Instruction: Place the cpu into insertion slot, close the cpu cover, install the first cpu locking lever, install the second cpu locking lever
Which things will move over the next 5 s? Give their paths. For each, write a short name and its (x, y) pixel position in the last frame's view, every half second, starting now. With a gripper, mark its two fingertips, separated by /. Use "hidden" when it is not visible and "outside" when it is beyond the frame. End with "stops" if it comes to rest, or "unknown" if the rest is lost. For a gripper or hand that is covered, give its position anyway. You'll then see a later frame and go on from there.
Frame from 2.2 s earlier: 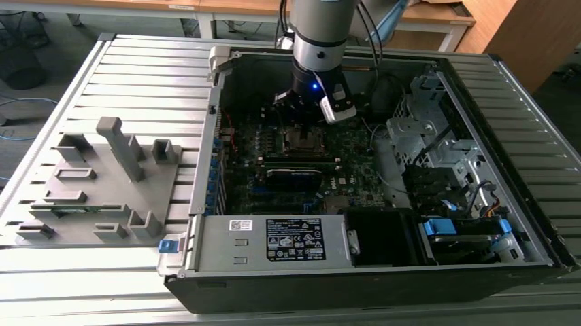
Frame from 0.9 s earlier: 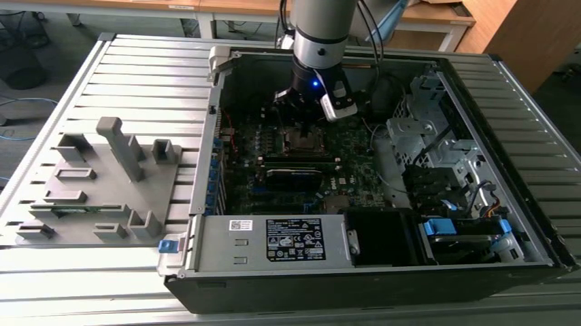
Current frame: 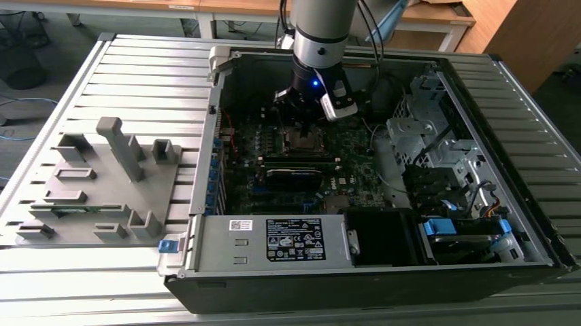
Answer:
gripper: (306, 135)/(306, 135) (306, 135)/(306, 135) (306, 135)/(306, 135) (302, 135)/(301, 135) (298, 136)/(297, 136) (295, 136)/(294, 136) (292, 138)/(292, 138) stops

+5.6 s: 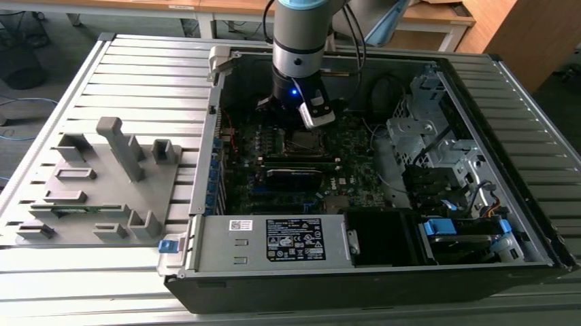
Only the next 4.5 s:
gripper: (291, 142)/(290, 142) (291, 142)/(290, 142) (291, 140)/(291, 140) (291, 137)/(291, 137) (291, 135)/(291, 135) (292, 135)/(292, 135) (298, 135)/(298, 135) (304, 135)/(304, 135) stops

